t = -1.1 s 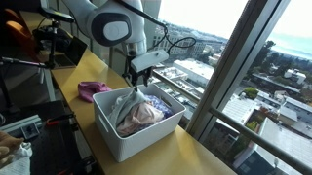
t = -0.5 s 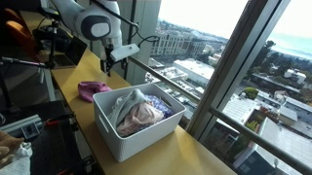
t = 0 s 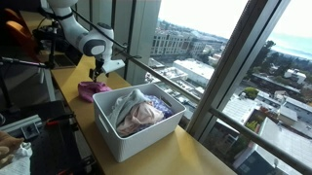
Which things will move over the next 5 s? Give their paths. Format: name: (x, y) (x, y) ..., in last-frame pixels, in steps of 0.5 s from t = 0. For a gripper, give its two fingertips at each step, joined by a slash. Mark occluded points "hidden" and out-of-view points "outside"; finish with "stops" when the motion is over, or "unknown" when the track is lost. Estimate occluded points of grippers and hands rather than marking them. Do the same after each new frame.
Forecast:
magenta cloth: (94, 91) (95, 91) (98, 90) (105, 89) (128, 78) (152, 62) (169, 56) (141, 92) (130, 102) stops
gripper: (107, 77)/(96, 82) (106, 83)/(96, 87) (105, 87)/(99, 89) (110, 84)/(109, 85) (133, 69)/(131, 70) (159, 50)/(157, 51) (176, 39)/(174, 40) (145, 83)/(143, 84) (130, 107)/(124, 109) (139, 95)/(126, 99) (143, 58)/(128, 63)

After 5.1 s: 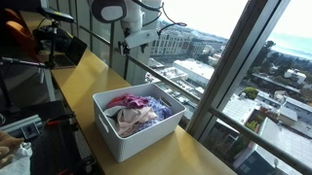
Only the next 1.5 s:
gripper: (142, 53)/(127, 58) (141, 42)/(127, 48) stops

